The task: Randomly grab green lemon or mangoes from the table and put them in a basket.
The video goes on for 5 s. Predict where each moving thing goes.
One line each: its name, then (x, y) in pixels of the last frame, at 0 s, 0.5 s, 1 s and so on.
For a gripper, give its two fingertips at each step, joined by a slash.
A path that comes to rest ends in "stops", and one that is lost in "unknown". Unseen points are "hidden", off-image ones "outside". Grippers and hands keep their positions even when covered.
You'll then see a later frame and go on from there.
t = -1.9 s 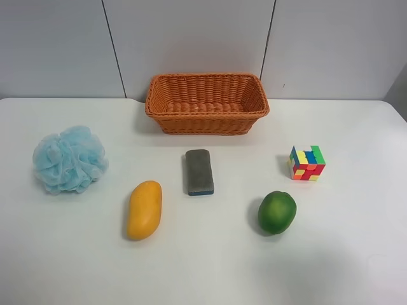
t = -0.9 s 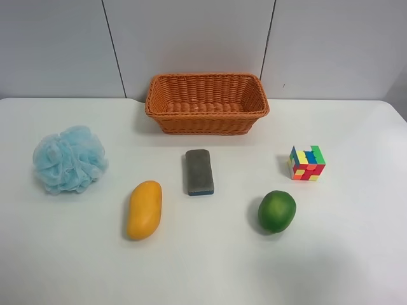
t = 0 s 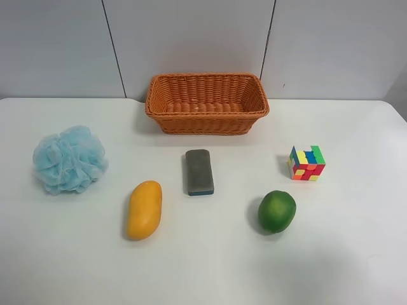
green lemon: (277, 212) (277, 212) (277, 212) (277, 212) (277, 212) (277, 212) (277, 212) (277, 212) (277, 212) (276, 203) (271, 131)
black robot gripper: outside outside outside (264, 102)/(331, 98) (251, 172)/(318, 161) (258, 216)/(319, 208) (257, 212)/(316, 210) (252, 223)/(307, 221) (257, 221)/(297, 220) (256, 212)/(296, 212) (249, 138)/(291, 137)

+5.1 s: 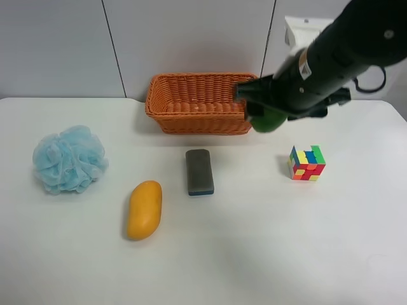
green lemon: (270, 113) (268, 63) (237, 99) (231, 102) (225, 104) (209, 97) stops
black robot gripper: (247, 121)/(289, 119) (249, 69)/(284, 66) (223, 105)/(251, 103) (221, 106)/(252, 104) (218, 107)/(254, 104) (228, 83)/(266, 77) (270, 57)/(313, 41) outside outside outside outside

